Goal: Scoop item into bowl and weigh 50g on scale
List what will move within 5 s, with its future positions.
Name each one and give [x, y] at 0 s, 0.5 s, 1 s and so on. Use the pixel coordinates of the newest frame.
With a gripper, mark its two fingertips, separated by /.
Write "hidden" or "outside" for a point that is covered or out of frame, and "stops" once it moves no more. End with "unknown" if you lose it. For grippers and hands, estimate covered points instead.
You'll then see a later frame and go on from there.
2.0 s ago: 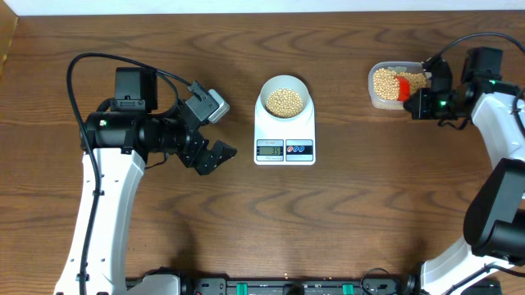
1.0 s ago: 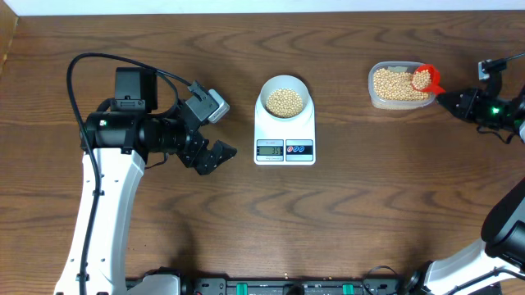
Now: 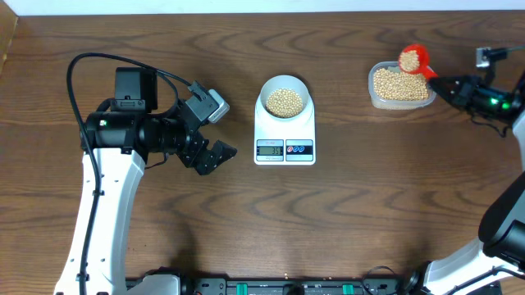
red measuring scoop: [422, 68] [380, 73] [338, 78] [305, 82] [308, 82] [303, 87] [304, 84] [304, 84] [303, 84] stops
robot's right gripper: [429, 81]/[429, 81] [378, 69]/[378, 69] [329, 81]/[329, 81] [317, 91]/[317, 91] [319, 91]/[319, 91] [313, 92]/[313, 92] stops

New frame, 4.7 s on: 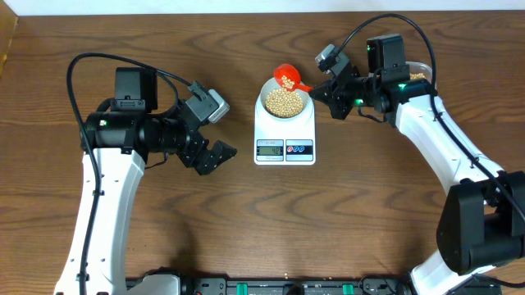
red measuring scoop: [299, 84] [299, 84] [302, 82] [336, 71] [391, 72] [415, 72] [387, 64] [350, 63] [317, 81] [296, 94] [293, 98]
robot's right gripper: [312, 92]/[312, 92] [312, 92]/[312, 92] [313, 91]/[313, 91] [343, 80]/[343, 80] [408, 84]/[408, 84] [439, 82]/[439, 82] [421, 76]/[421, 76] [348, 73]/[348, 73] [310, 91]/[310, 91] [309, 103]/[309, 103] [303, 106]/[303, 106]

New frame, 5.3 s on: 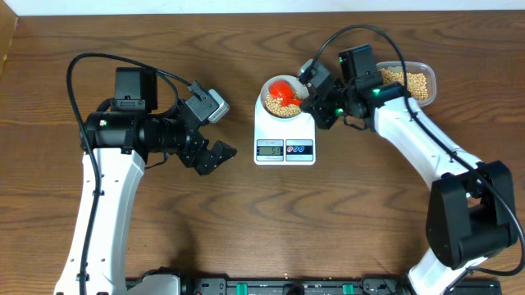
red measuring scoop: [293, 98] [300, 91] [304, 85] [302, 85] [302, 84] [301, 81] [299, 90] [298, 98] [291, 105] [290, 106] [294, 101]
robot's right gripper: [303, 106]/[303, 106] [313, 99]/[313, 99] [314, 94]/[314, 94] [313, 93]/[313, 93] [313, 93]/[313, 93] [313, 89]/[313, 89] [313, 101]/[313, 101] [306, 105]/[306, 105] [302, 111]/[302, 111] [299, 112]/[299, 112] [306, 107]/[306, 107]

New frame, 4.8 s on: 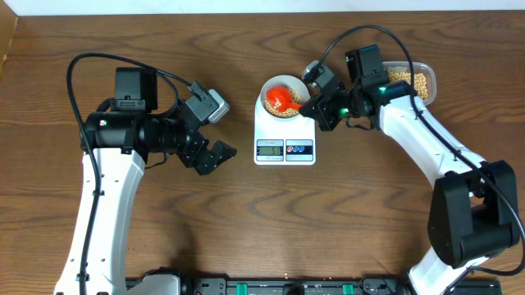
red measuring scoop: [292, 104] [298, 96] [296, 93] [321, 80] [357, 78] [393, 76] [430, 74] [483, 78] [433, 114] [416, 130] [409, 140]
robot's right gripper: [302, 110]/[302, 110] [308, 103]/[308, 103] [307, 100]/[307, 100] [334, 88]/[334, 88] [402, 86]/[402, 86] [429, 92]/[429, 92] [436, 82]/[436, 82] [486, 93]/[486, 93] [428, 128]/[428, 128] [410, 156]/[410, 156] [402, 158]/[403, 159]

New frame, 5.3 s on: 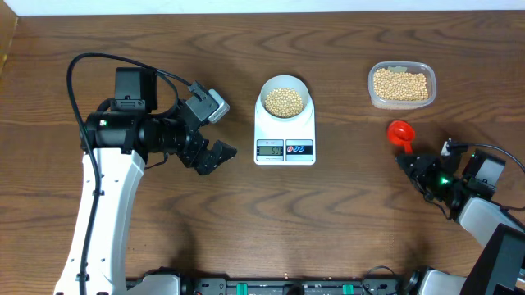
robot's right gripper: [398, 156]/[404, 164] [404, 145]/[427, 163] [389, 153]/[418, 166] [405, 138]/[444, 145] [434, 80]/[493, 71] [458, 74]/outside [449, 60]/[521, 43] [423, 75]/[490, 46] [419, 71]/[480, 45] [407, 92]/[452, 66] [375, 138]/[411, 102]

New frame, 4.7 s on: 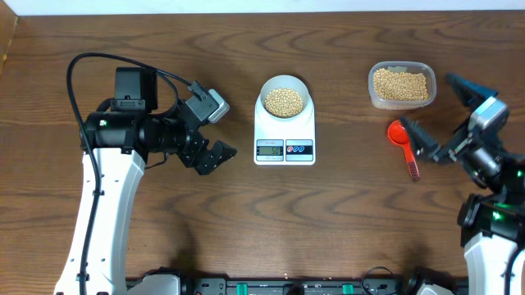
robot's right gripper: [401, 115]/[444, 78] [362, 147]/[401, 114] [367, 167]/[412, 145] [384, 165]/[433, 152] [381, 171]/[427, 157] [381, 171]/[428, 157] [381, 171]/[428, 157] [381, 172]/[428, 157] [381, 172]/[428, 157] [383, 171]/[429, 157] [386, 169]/[434, 158]

